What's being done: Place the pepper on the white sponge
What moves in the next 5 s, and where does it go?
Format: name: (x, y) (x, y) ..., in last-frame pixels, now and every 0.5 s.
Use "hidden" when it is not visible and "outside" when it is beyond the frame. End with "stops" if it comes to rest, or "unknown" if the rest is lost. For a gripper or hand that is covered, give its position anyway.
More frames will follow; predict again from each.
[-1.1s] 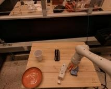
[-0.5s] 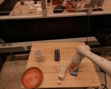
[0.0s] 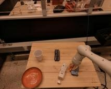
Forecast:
orange pepper: (71, 66) (71, 66) (69, 65) stops

